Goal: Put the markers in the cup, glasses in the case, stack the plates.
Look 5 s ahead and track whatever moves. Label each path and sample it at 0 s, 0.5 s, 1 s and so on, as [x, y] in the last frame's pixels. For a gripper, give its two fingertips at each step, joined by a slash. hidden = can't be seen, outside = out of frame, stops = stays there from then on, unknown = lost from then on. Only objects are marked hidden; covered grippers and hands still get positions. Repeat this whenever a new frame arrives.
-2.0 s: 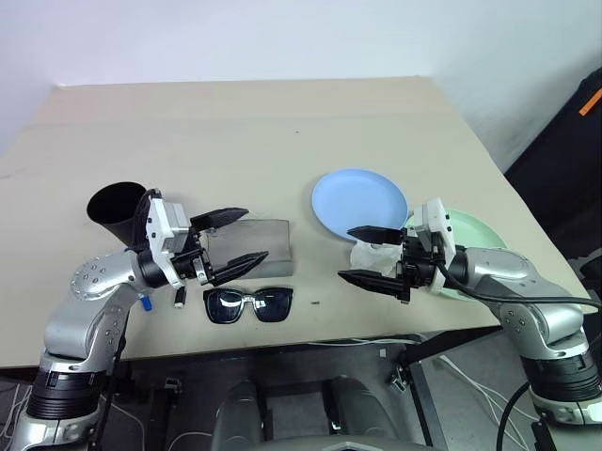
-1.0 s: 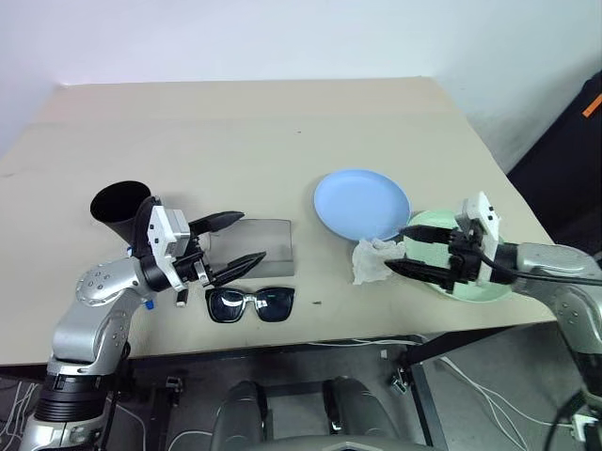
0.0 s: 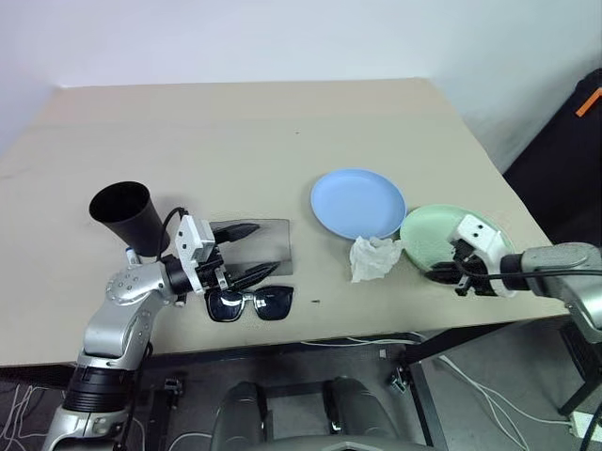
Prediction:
green plate: [455, 248] [422, 227] [388, 205] [364, 195] [362, 202] [359, 202] stops
crumpled white tissue: [375, 259] [375, 258] [375, 257] [373, 255] [374, 255] [370, 255] [369, 256] [371, 260] [354, 193] [340, 209] [337, 208]
left gripper: [261, 225]/[280, 262] [253, 219]/[275, 255] [246, 213]/[269, 248] [242, 209]/[266, 244] [242, 205]/[266, 240] [243, 204]/[268, 238] [243, 208]/[268, 241] [245, 209]/[269, 242] [236, 207]/[262, 240] [233, 210]/[262, 241] [206, 218]/[237, 249]
right gripper: [431, 267]/[424, 274] [404, 247]/[398, 254] [377, 226]/[372, 234] [358, 214]/[353, 226] [363, 210]/[353, 244] [380, 245]/[369, 280] [379, 251]/[365, 282] [373, 256]/[368, 264] [367, 185]/[363, 195] [357, 184]/[344, 196] [340, 188]/[326, 217]

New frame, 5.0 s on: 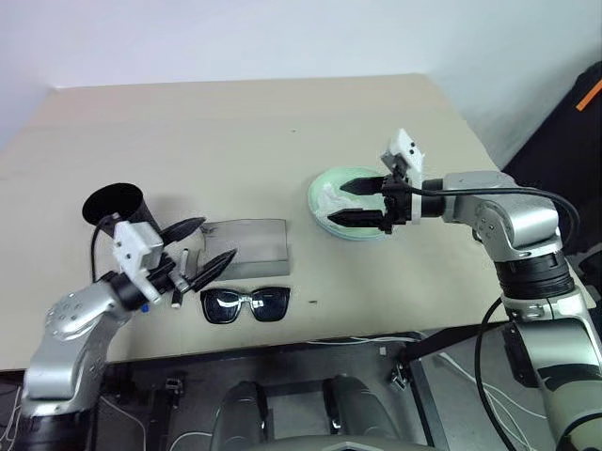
green plate: [357, 201] [357, 201] [350, 199] [343, 198] stops
crumpled white tissue: [337, 208] [337, 208] [332, 205] [327, 203] [325, 203] [325, 203] [325, 203] [325, 203] [325, 203] hidden hidden
black sunglasses: [245, 305] [245, 305] [240, 307] [233, 312] [230, 313] [225, 308] [214, 294] [197, 237] [211, 253] [216, 263] [221, 259]
gray glasses case: [244, 250] [244, 250] [237, 252] [230, 256] stops
blue-capped marker: [134, 280] [134, 280] [127, 287] [118, 293] stops
black-capped marker: [181, 278] [181, 278] [174, 283] [167, 288] stops
left gripper: [206, 218]/[237, 249] [143, 269]/[180, 301] [123, 290]/[160, 324] [135, 279]/[170, 314] [138, 289]/[171, 322] [141, 295]/[173, 328] [144, 298]/[177, 331] [138, 304]/[171, 334] [133, 298]/[168, 328] [135, 296]/[171, 327] [139, 295]/[174, 325]
right gripper: [340, 188]/[326, 217] [310, 201]/[304, 235] [263, 242]/[271, 277] [241, 280]/[249, 314] [232, 296]/[242, 332] [223, 298]/[232, 330] [214, 286]/[218, 302] [199, 233]/[201, 242] [212, 251]/[214, 258] [216, 260]/[219, 269] [221, 258]/[224, 266]

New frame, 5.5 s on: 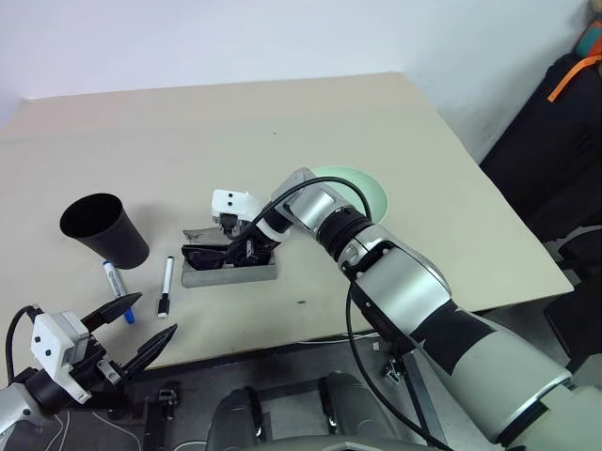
black sunglasses: [226, 256] [229, 266] [235, 253] [233, 255] [234, 256] [229, 261] [230, 259] [224, 276] stops
gray glasses case: [229, 256] [230, 258] [229, 262] [227, 263] [227, 263] [227, 263] [232, 261] [230, 266] stops
left gripper: [142, 293]/[178, 324] [145, 295]/[179, 325] [145, 295]/[179, 325] [147, 296]/[180, 326] [147, 290]/[181, 320] [150, 291]/[182, 321] [154, 292]/[185, 322] [153, 290]/[186, 320] [154, 288]/[186, 318] stops
right gripper: [226, 256]/[229, 263] [228, 263]/[231, 271] [230, 250]/[233, 283] [229, 254]/[229, 284] [232, 252]/[223, 281] [224, 257]/[218, 286] [223, 262]/[219, 295] [215, 277]/[218, 314] [216, 262]/[216, 297] [207, 221]/[200, 253] [228, 185]/[208, 210]

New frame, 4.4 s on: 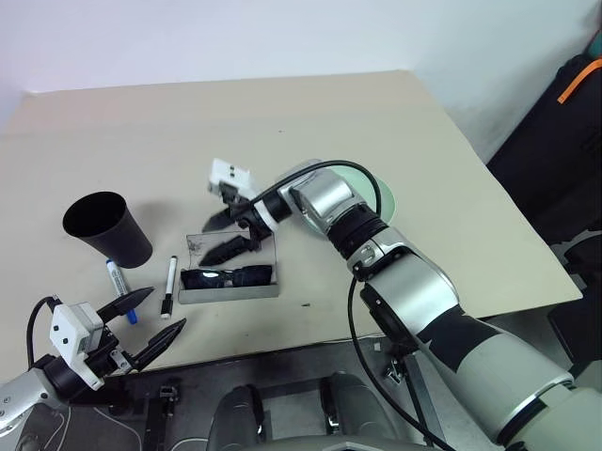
green plate: [347, 200] [347, 200] [348, 200] [350, 201] [351, 201] [351, 201] [351, 201] [355, 202] stops
gray glasses case: [229, 267] [229, 267] [230, 273] [231, 278] [231, 283] [231, 283] [231, 283] [235, 281] stops
blue-capped marker: [121, 292] [121, 292] [123, 290] [125, 288] [127, 287] [127, 287] [127, 287] [131, 284] [132, 283] [129, 284] hidden
black-capped marker: [169, 288] [169, 288] [171, 286] [173, 285] [174, 284] [174, 284] [174, 284] [177, 282] stops
left gripper: [154, 288]/[186, 318] [154, 286]/[186, 315] [152, 285]/[184, 315] [150, 285]/[182, 315] [142, 282]/[176, 311] [94, 285]/[137, 298] [71, 288]/[119, 281] [84, 275]/[129, 268] [98, 276]/[136, 272] [92, 258]/[108, 256] [34, 200]/[41, 199]
right gripper: [202, 231]/[198, 265] [227, 179]/[206, 206] [232, 207]/[218, 229] [237, 235]/[231, 253] [240, 259]/[239, 273] [243, 256]/[241, 271] [245, 247]/[244, 263] [252, 241]/[250, 256] [259, 236]/[257, 250] [262, 230]/[260, 246] [258, 221]/[256, 242]

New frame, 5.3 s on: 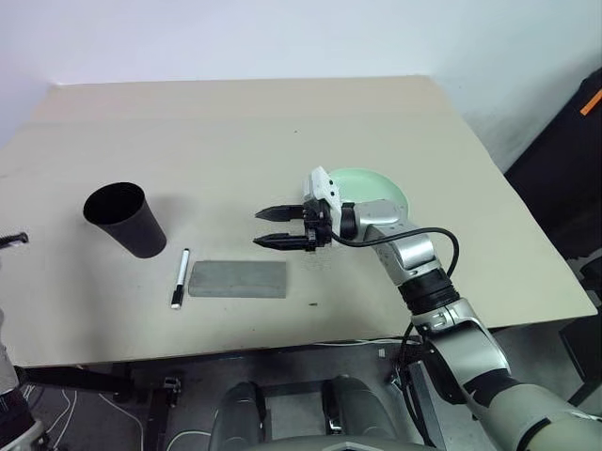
blue-capped marker: hidden [31, 131] [68, 156] [87, 180] [109, 196] [135, 215] stops
left gripper: [0, 164]/[0, 164] [24, 126]/[39, 126] [59, 151]/[77, 152] [79, 176]/[94, 177] [74, 180]/[107, 183] [65, 183]/[120, 190] [89, 222]/[140, 231] [125, 250]/[171, 259] [157, 258]/[200, 260] [151, 261]/[192, 260] [148, 264]/[187, 266]
right gripper: [255, 215]/[253, 241] [260, 206]/[253, 248] [272, 201]/[261, 238] [280, 198]/[267, 234] [280, 197]/[267, 233] [278, 195]/[267, 232] [272, 190]/[269, 231] [273, 183]/[271, 226] [282, 176]/[276, 218] [288, 176]/[279, 216] [290, 177]/[281, 218]

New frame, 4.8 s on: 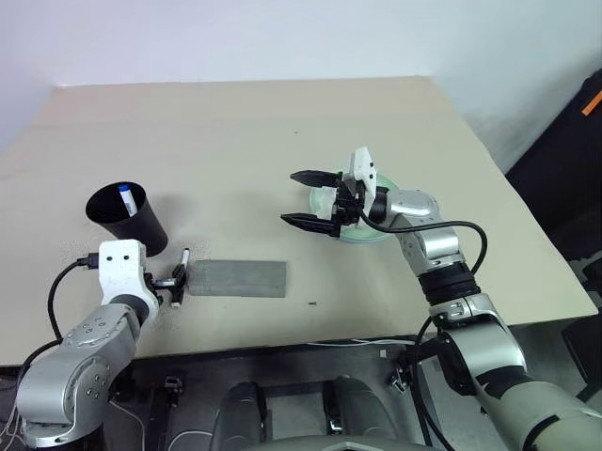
gray glasses case: [238, 279] [244, 276] [259, 274] stops
black-capped marker: [182, 278] [195, 275] [197, 276] [185, 278] [177, 271] [169, 238] [131, 193] [65, 146] [56, 134] [82, 154] [97, 179]
left gripper: [144, 264]/[183, 266] [155, 264]/[193, 265] [170, 265]/[210, 267] [171, 269]/[193, 270] [171, 264]/[182, 264] [162, 229]/[174, 229] [122, 186]/[136, 187] [55, 138]/[69, 137] [45, 126]/[59, 125] [71, 144]/[84, 143] [82, 165]/[98, 165]
right gripper: [290, 176]/[280, 216] [292, 179]/[282, 220] [293, 179]/[282, 220] [293, 180]/[283, 220] [293, 181]/[284, 222] [296, 191]/[285, 231] [296, 202]/[286, 241] [294, 197]/[284, 237] [294, 191]/[285, 233] [298, 189]/[288, 232] [299, 186]/[288, 227]

